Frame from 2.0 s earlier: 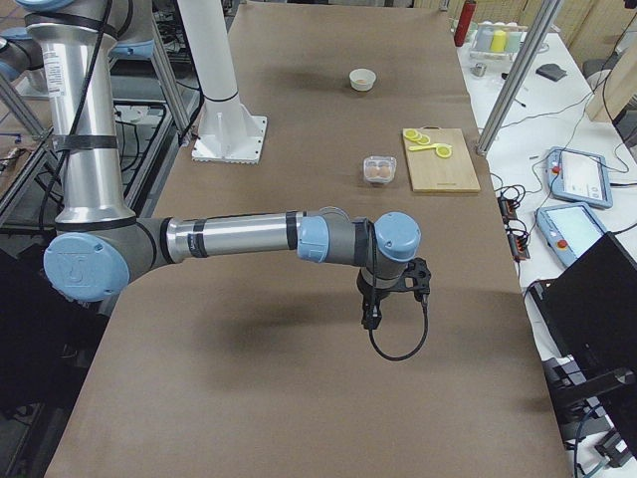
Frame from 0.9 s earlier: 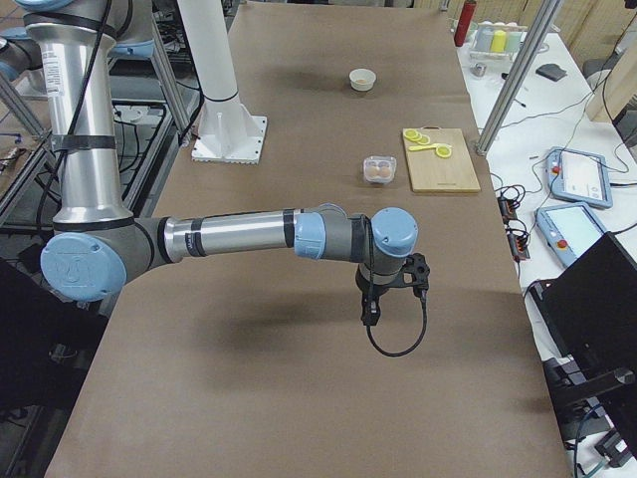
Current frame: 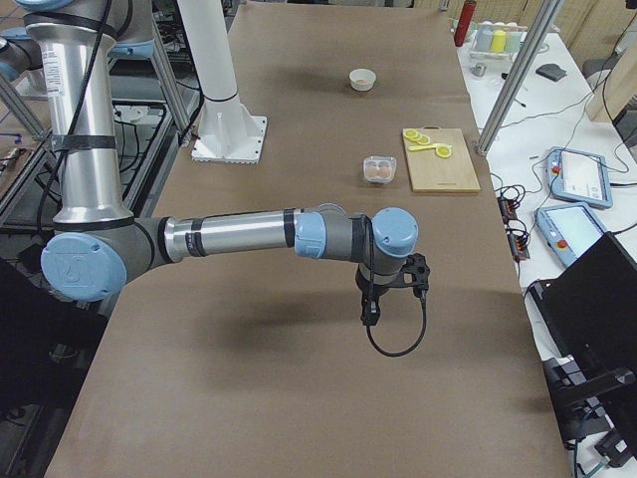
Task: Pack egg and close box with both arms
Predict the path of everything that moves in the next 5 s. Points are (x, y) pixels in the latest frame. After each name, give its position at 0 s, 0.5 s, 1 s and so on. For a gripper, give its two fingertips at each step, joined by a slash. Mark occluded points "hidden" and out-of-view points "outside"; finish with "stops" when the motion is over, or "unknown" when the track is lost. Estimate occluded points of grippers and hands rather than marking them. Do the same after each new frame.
robot's left gripper: outside outside (364, 16)/(363, 24) (363, 44)/(362, 53) (364, 60)/(363, 68) (361, 67)/(360, 74) (359, 70)/(357, 77) (359, 72)/(357, 80) (359, 74)/(358, 81) stops

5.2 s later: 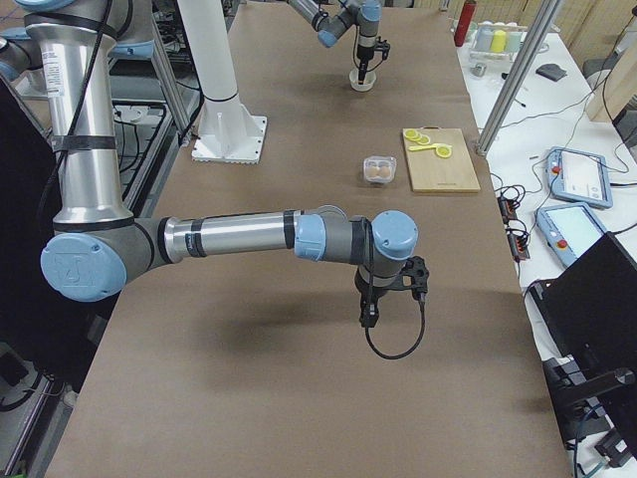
brown egg: (361, 82) (361, 82) (361, 82) (361, 82) (361, 82) (361, 82) (361, 82) (364, 75) (369, 70) (374, 65) (376, 74)
robot's left gripper: (358, 78)/(356, 86) (358, 78)/(356, 86) (358, 78)/(356, 86) (357, 79)/(355, 86) (357, 80)/(355, 87) (357, 81)/(355, 87) (357, 81)/(355, 86) (360, 74)/(358, 79) (362, 62)/(361, 67) (368, 60)/(367, 65) (371, 74)/(370, 78)

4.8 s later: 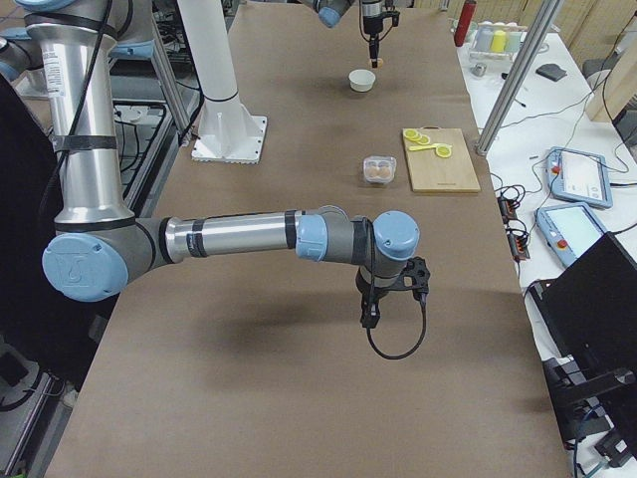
brown egg: (377, 63) (376, 87) (375, 111) (379, 130) (382, 142) (385, 148) (385, 159) (384, 165) (384, 165) (384, 165) hidden
robot's left gripper: (372, 64)/(371, 68) (368, 92)/(367, 95) (371, 115)/(370, 118) (373, 140)/(372, 144) (381, 145)/(380, 150) (382, 150)/(382, 155) (380, 151)/(380, 157) (377, 148)/(376, 158) (388, 134)/(387, 143) (389, 104)/(389, 112) (385, 77)/(384, 83)
robot's right gripper: (364, 287)/(365, 321) (365, 286)/(365, 320) (363, 286)/(363, 320) (363, 285)/(362, 319) (362, 285)/(362, 319) (362, 284)/(362, 318) (362, 284)/(362, 318) (363, 282)/(363, 316) (367, 275)/(369, 309) (378, 255)/(380, 286) (387, 218)/(387, 241)

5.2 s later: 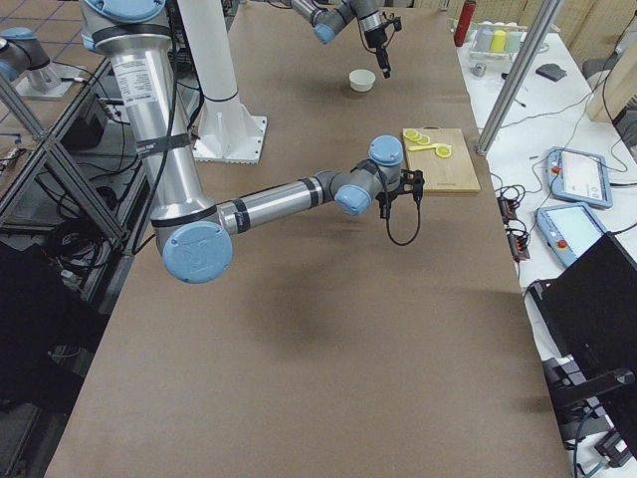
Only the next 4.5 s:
robot's left gripper: (386, 72)/(385, 78) (385, 67)/(385, 73) (387, 64)/(387, 70) (386, 61)/(386, 67) (383, 55)/(383, 63) (382, 26)/(380, 35) outside/(377, 2) outside outside outside
robot's right gripper: (386, 208)/(385, 221) (381, 192)/(381, 192) (381, 175)/(381, 175) (379, 147)/(379, 147) (379, 120)/(378, 128) (389, 136)/(388, 157) (400, 189)/(408, 211) (396, 267)/(406, 298) (377, 305)/(384, 342) (375, 308)/(381, 345)

